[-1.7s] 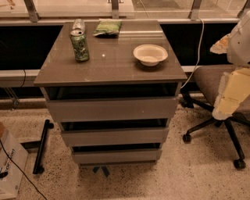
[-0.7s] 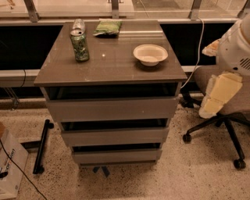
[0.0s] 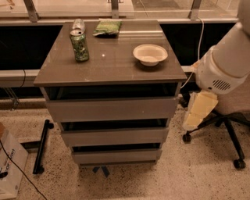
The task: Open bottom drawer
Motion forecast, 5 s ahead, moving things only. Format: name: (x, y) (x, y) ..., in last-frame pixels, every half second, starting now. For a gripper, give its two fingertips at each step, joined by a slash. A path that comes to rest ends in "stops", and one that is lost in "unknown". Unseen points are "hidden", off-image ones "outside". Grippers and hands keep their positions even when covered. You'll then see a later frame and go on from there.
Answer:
robot gripper with yellow fingers: (187, 128)/(191, 68) (184, 134)/(187, 76) (179, 137)/(183, 83) (174, 140)/(179, 90) (168, 146)/(175, 99) (162, 152)/(171, 107) (156, 159)/(165, 117) (150, 166)/(160, 126) (147, 169)/(157, 133) (145, 171)/(155, 138) (143, 172)/(154, 140)

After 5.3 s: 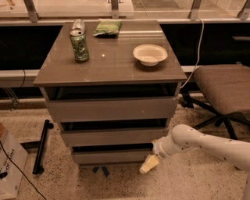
gray drawer: (117, 154) (117, 154) (117, 154) (117, 154) (117, 154) (117, 154) (117, 154) (117, 154) (116, 155) (116, 157) (116, 160)
robot gripper with yellow fingers: (141, 172)/(152, 141) (141, 171)/(151, 143) (138, 172)/(150, 146) (135, 173)/(147, 149) (133, 174)/(145, 152) (133, 171)/(146, 150) (132, 168)/(145, 148) (131, 165)/(144, 147) (133, 160)/(143, 147) (135, 157)/(140, 151) (134, 159)/(137, 155)

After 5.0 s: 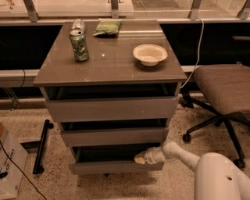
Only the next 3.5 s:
gray drawer: (116, 160) (116, 160) (116, 160) (116, 160) (116, 160) (116, 160) (117, 161) (116, 166)
robot gripper with yellow fingers: (134, 159)/(137, 155) (136, 166)/(138, 163) (132, 172)/(140, 159) (130, 176)/(142, 154) (130, 178)/(142, 157) (131, 178)/(141, 159) (132, 173)/(139, 162) (134, 175)/(137, 168)

